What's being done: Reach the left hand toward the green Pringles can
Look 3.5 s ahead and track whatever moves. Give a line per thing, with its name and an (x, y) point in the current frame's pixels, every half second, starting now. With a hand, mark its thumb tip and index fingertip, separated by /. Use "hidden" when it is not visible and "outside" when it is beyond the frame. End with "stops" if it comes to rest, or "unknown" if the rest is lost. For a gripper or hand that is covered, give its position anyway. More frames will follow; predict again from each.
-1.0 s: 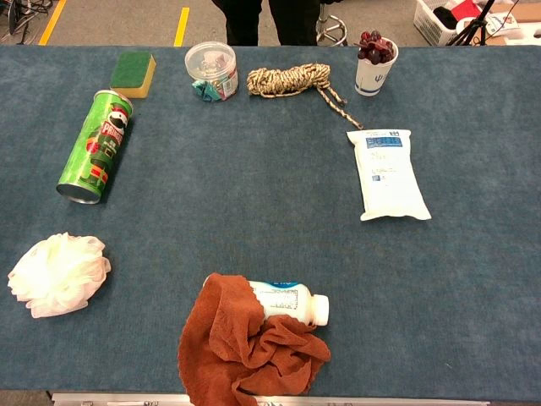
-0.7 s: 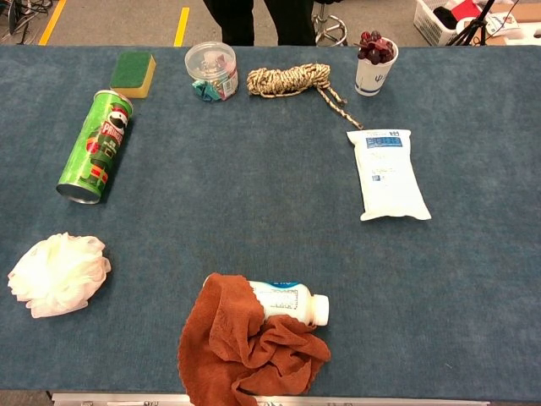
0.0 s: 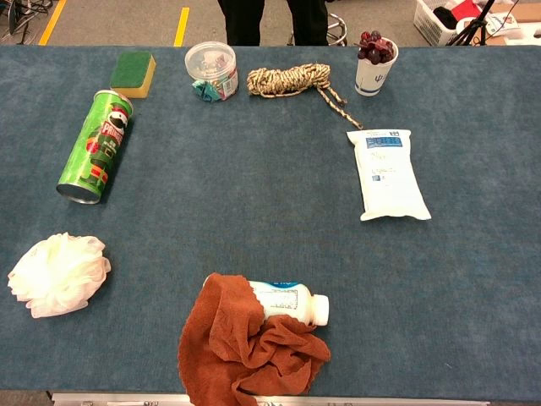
left robot hand: outside outside outside outside outside (0, 152)/(25, 98) (3, 116)/(72, 63) (36, 118)/(120, 72)

